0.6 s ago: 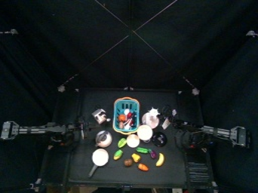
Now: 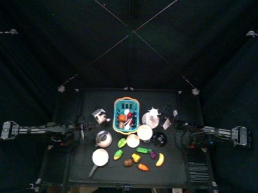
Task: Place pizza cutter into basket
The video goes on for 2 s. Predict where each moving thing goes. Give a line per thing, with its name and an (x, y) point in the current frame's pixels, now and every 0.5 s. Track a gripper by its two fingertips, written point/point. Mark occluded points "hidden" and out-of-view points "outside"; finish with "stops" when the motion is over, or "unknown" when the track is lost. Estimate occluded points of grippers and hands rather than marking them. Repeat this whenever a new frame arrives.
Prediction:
right gripper: (157, 116)/(157, 116) (158, 117)/(158, 116) (147, 119)/(147, 117) (136, 121)/(137, 118) (128, 122)/(128, 118)

